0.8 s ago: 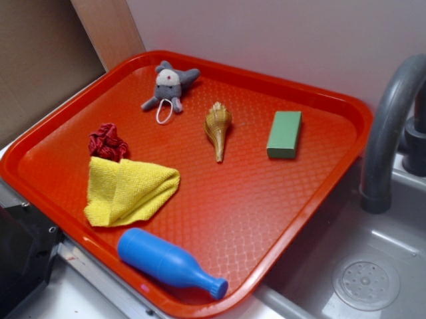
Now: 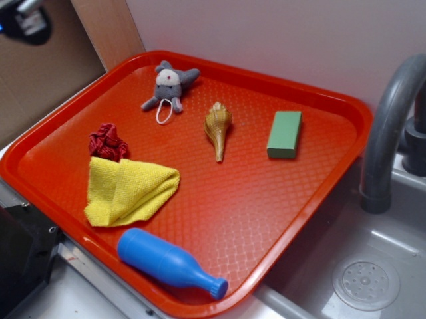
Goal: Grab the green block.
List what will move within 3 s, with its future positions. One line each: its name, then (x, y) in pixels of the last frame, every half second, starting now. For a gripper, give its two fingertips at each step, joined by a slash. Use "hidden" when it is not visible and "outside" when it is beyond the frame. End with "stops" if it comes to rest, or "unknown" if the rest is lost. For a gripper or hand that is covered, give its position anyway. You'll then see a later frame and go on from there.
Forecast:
green block: (285, 134) (285, 134) (285, 134) (285, 134) (290, 130) (254, 112) (232, 101)
robot's right gripper: (23, 26)/(60, 33) (145, 63)/(203, 65) (229, 96)/(287, 91) (270, 127)/(326, 122) (290, 133)/(333, 133) (255, 107)/(291, 117) (183, 47)/(216, 61)

